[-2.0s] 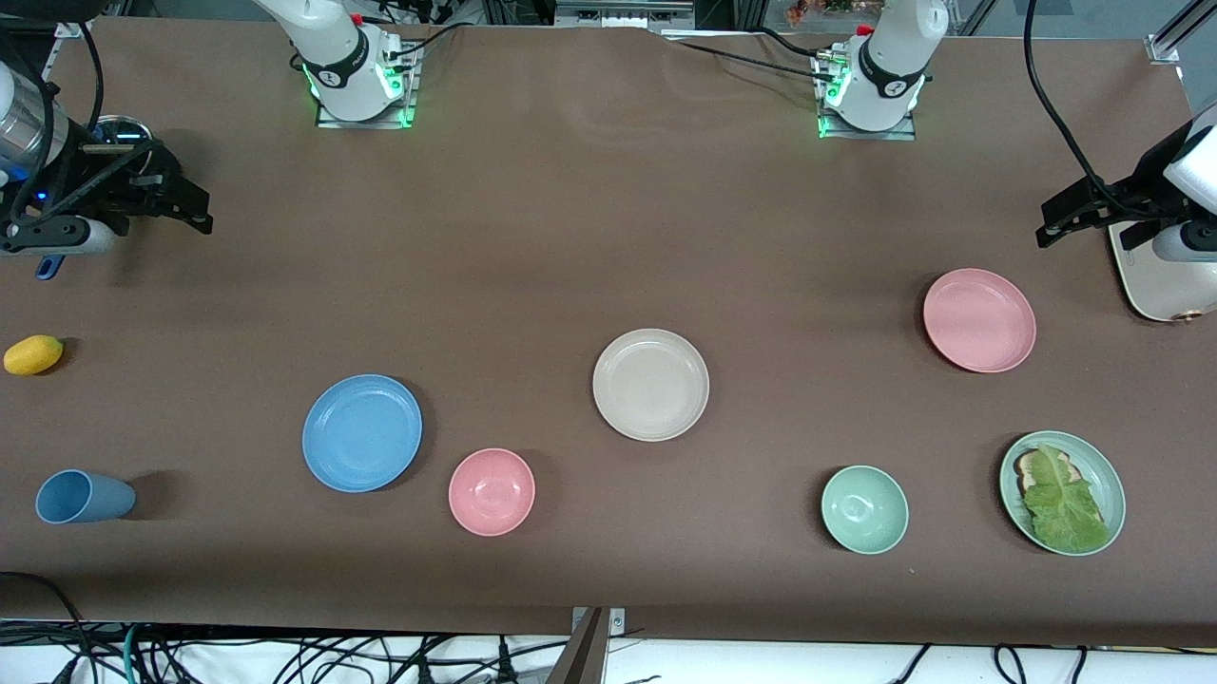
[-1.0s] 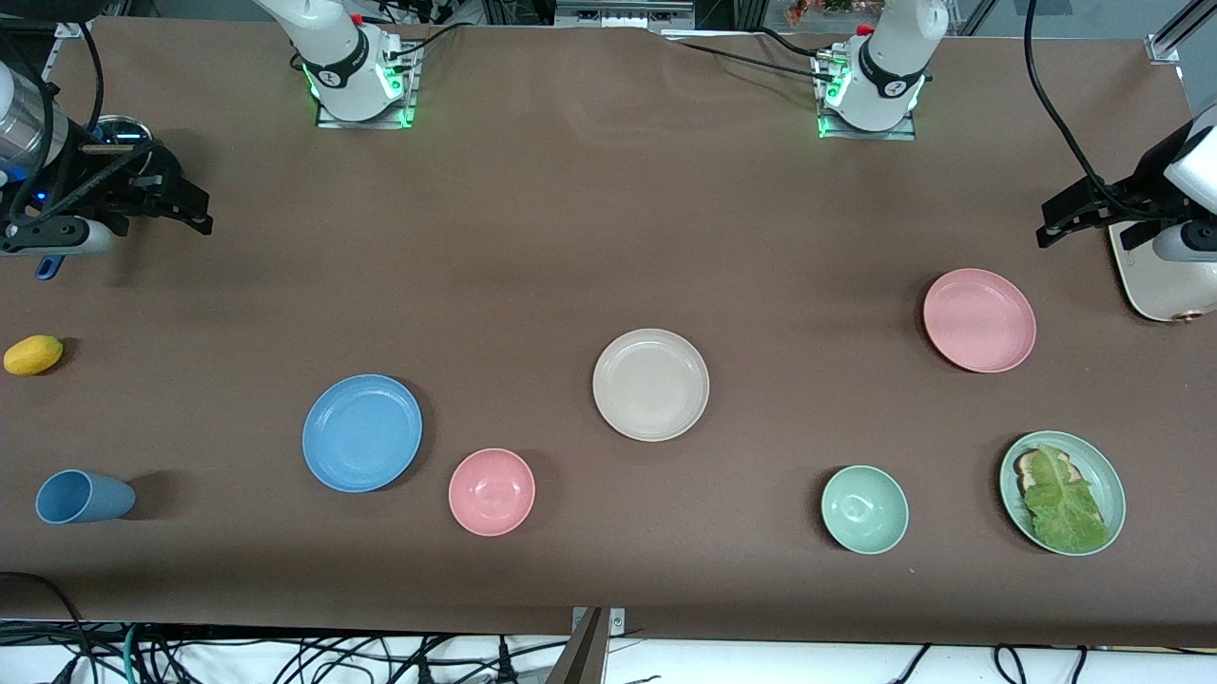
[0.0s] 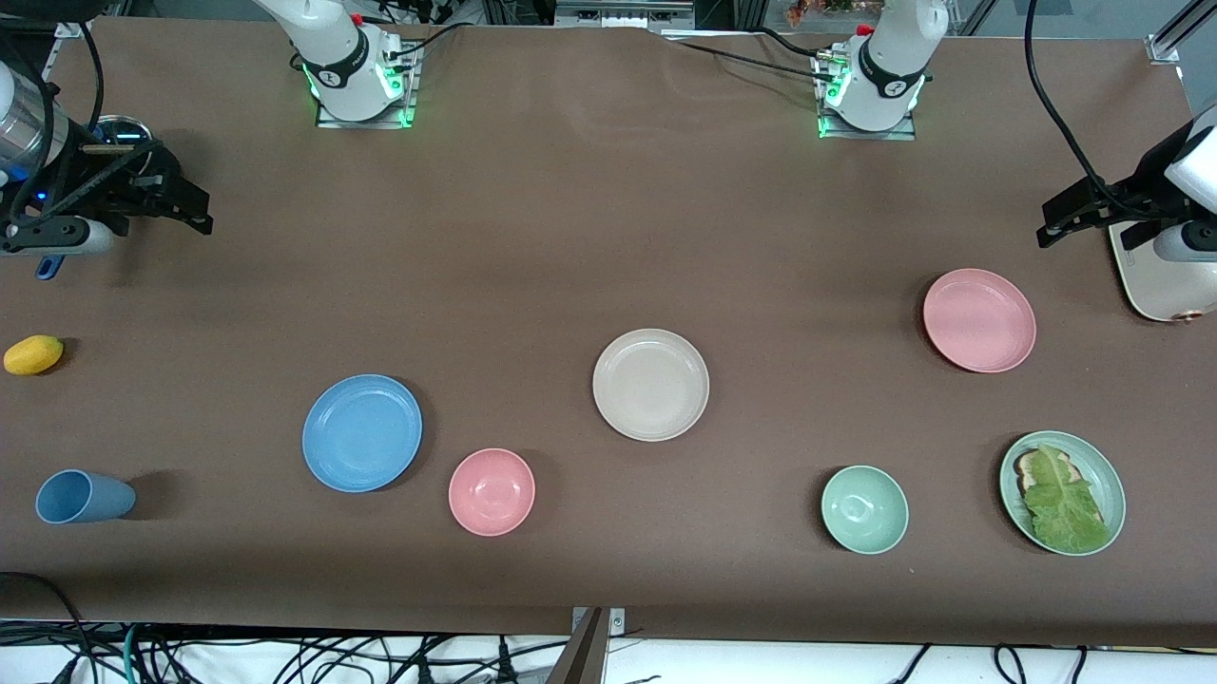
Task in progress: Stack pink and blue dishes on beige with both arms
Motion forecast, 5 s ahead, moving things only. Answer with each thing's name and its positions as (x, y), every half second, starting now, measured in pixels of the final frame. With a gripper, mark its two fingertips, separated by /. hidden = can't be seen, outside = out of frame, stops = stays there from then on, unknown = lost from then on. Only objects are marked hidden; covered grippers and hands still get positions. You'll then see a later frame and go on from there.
robot's left gripper: (1043, 239)/(1120, 241) (1041, 241)/(1118, 243) (1038, 247)/(1114, 248) (1027, 258)/(1100, 260) (1042, 255)/(1110, 258) (1037, 260)/(1100, 266) (1032, 268)/(1089, 278) (1043, 278)/(1095, 293) (1050, 294)/(1097, 310) (1033, 307)/(1075, 320) (1020, 316)/(1059, 324)

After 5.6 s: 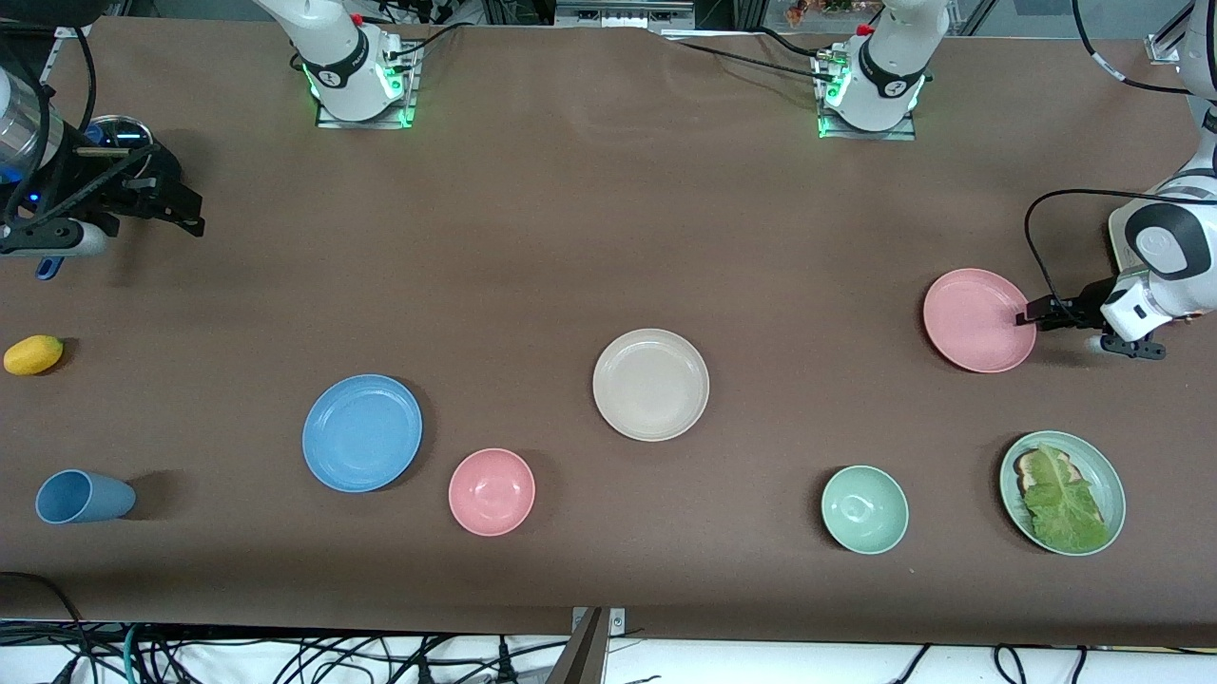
pink plate: (979, 319) (988, 319) (978, 319) (935, 321) (838, 327) (773, 341) (720, 358) (671, 373) (659, 379) (655, 383) (650, 386)
robot's left gripper: (1019, 321)/(1045, 326) (1031, 323)/(1034, 324) (1029, 325)/(1031, 326) (1003, 320)/(1005, 320) (906, 321)/(909, 321) (789, 320)/(792, 319) (742, 341)/(745, 340) (724, 353)/(727, 352) (706, 357)/(709, 356) (705, 361)/(708, 360) (699, 365)/(714, 360)
robot's right gripper: (119, 229)/(197, 229) (119, 229)/(197, 229) (118, 229)/(197, 229) (118, 229)/(197, 230) (118, 230)/(196, 230) (116, 231)/(195, 231) (120, 232)/(198, 232) (132, 241)/(209, 240) (156, 275)/(228, 272) (190, 319)/(255, 314) (227, 361)/(286, 357)

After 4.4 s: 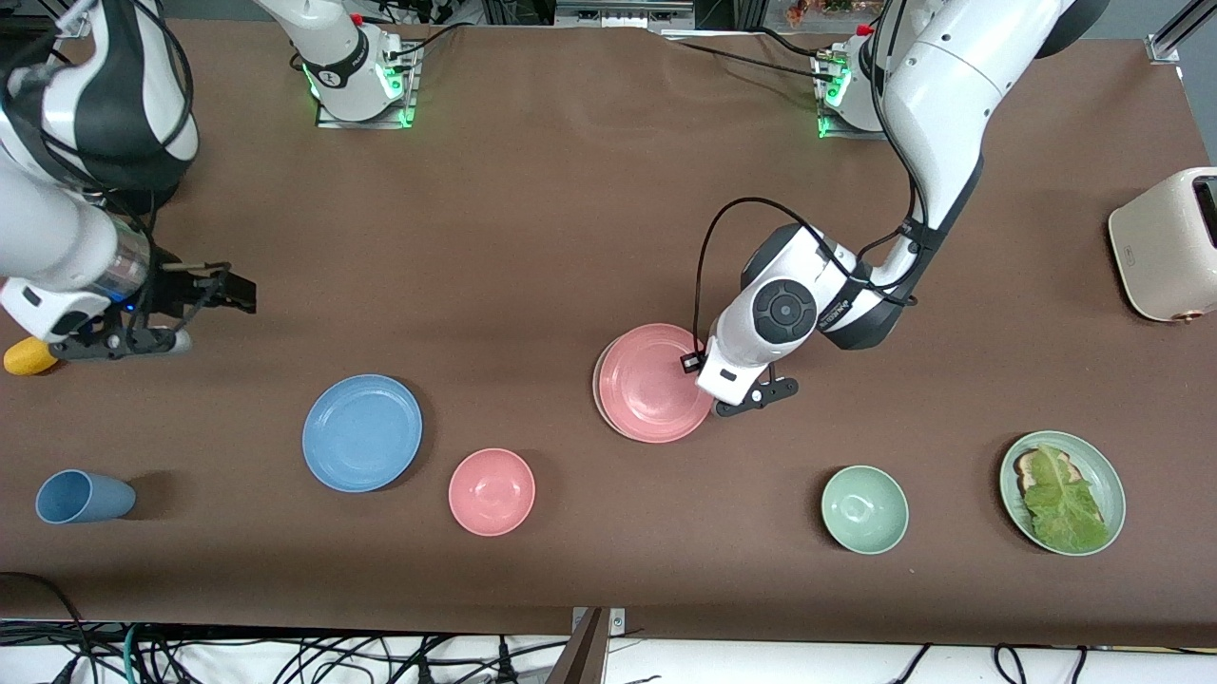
blue plate: (361, 433) (361, 433) (361, 433) (361, 433) (361, 433) (361, 433) (363, 429) (387, 407) (520, 387) (628, 372) (638, 376)
robot's left gripper: (705, 361)/(708, 360) (699, 364)/(714, 360) (697, 375)/(720, 368) (736, 392)/(775, 385) (805, 403)/(852, 402) (880, 410)/(931, 414) (926, 398)/(980, 403) (960, 365)/(1022, 372) (972, 341)/(1042, 350) (1020, 309)/(1100, 314) (1012, 297)/(1091, 300)
robot's right gripper: (181, 309)/(248, 305) (218, 352)/(279, 348) (258, 379)/(312, 376) (258, 405)/(309, 404) (275, 429)/(319, 429) (297, 428)/(315, 428) (305, 428)/(308, 428) (322, 410)/(324, 409) (448, 378)/(450, 378) (577, 359)/(579, 360) (592, 361)/(594, 361)

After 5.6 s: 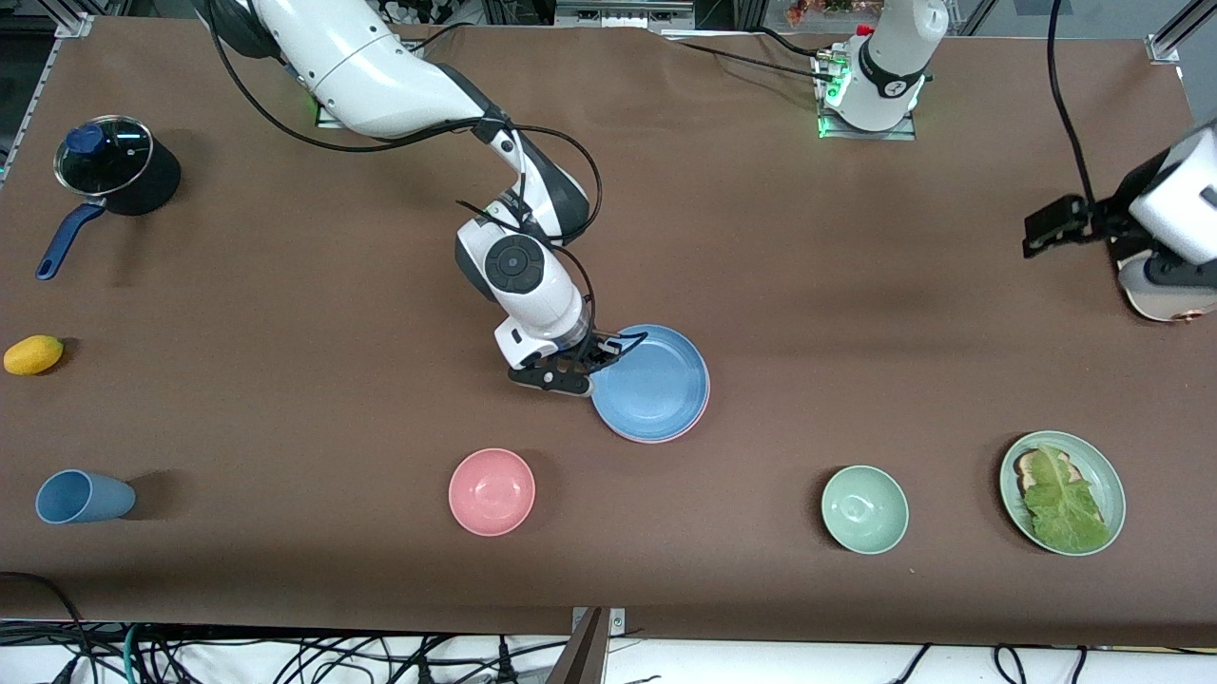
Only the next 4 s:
robot's left gripper: (1028, 250)/(1110, 252) (1023, 208)/(1095, 212) (1017, 202)/(1088, 212) (1008, 200)/(1084, 211) (1000, 197)/(1077, 209) (996, 195)/(1074, 208) (1003, 197)/(1081, 208) stops
robot's right gripper: (589, 364)/(597, 366) (554, 375)/(589, 382) (455, 397)/(510, 407) (299, 369)/(363, 372) (185, 285)/(256, 288) (143, 219)/(219, 221) (144, 222)/(220, 221) (139, 223)/(215, 222) (107, 223)/(185, 222)

